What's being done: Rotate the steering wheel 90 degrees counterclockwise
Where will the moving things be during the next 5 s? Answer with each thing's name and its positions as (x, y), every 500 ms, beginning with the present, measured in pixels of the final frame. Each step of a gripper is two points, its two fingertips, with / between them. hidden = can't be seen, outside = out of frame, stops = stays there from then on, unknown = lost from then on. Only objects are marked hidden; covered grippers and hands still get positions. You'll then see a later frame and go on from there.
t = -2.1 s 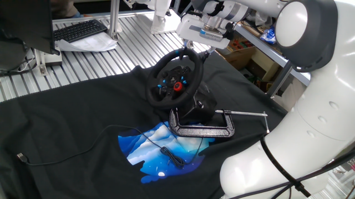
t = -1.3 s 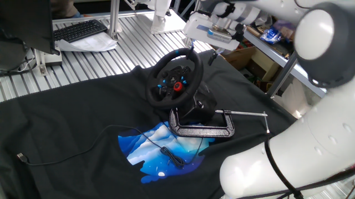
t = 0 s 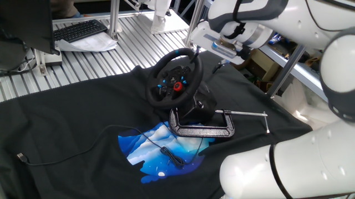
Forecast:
gripper: (210, 73)/(191, 64) (208, 75)/(190, 65) (206, 77)/(188, 67) (205, 79)/(187, 68) (204, 80)/(186, 70) (203, 83)/(185, 72) (202, 84)/(184, 74) (202, 84)/(184, 74) (202, 84)/(184, 74) (197, 81)/(190, 77) (198, 82)/(190, 79)

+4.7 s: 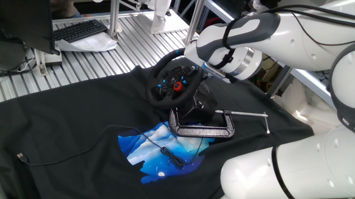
gripper: (197, 81)/(190, 77) (198, 82)/(190, 79) (198, 82)/(191, 78) (199, 79)/(192, 76) (198, 76)/(191, 73) (198, 74)/(190, 71) (198, 74)/(191, 71) (198, 74)/(191, 71) (198, 71)/(190, 69) (197, 70)/(189, 67) (197, 68)/(189, 65)

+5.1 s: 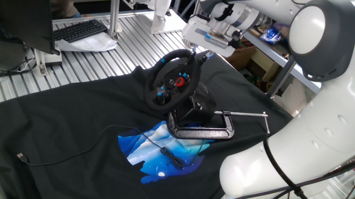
gripper: (196, 68)/(189, 65) (195, 66)/(188, 64) (195, 66)/(187, 63) (195, 66)/(187, 63) (195, 65)/(187, 63) (195, 65)/(187, 63) (195, 65)/(187, 63) (195, 65)/(187, 63) (202, 66)/(183, 60) (213, 59)/(193, 56) (216, 58)/(196, 55)

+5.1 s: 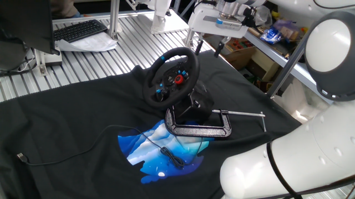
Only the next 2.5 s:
gripper: (216, 58)/(196, 55) (216, 58)/(196, 55) (216, 58)/(196, 55) (204, 58)/(204, 58) (200, 60)/(200, 60) (196, 62)/(196, 62)

